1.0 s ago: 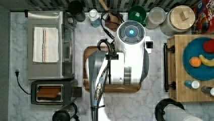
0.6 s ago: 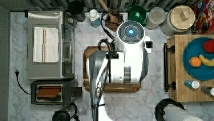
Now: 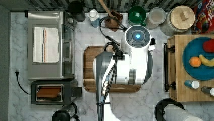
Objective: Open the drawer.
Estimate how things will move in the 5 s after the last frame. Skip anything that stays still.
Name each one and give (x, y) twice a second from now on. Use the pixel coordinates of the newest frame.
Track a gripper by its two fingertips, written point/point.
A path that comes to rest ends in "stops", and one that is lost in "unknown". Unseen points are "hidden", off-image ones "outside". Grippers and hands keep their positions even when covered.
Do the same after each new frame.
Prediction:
wooden drawer with black handle: (191, 68) (191, 68) (191, 68) (191, 68) (191, 68) (191, 68) (191, 68) (191, 68) (187, 68) (177, 68) (167, 68)
gripper: (135, 59)/(120, 50) (146, 60)/(130, 59) (164, 61)/(148, 60) (173, 65)/(158, 63) (175, 59)/(159, 58) (173, 58)/(158, 58) (169, 60)/(155, 60) (169, 65)/(154, 64) (168, 64)/(154, 62) (161, 62)/(147, 59) (142, 59)/(129, 56)

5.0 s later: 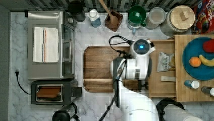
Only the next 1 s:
wooden drawer with black handle: (167, 68) (162, 68) (159, 68)
gripper: (142, 59)/(129, 56) (134, 59)/(121, 57) (135, 60)/(122, 57)

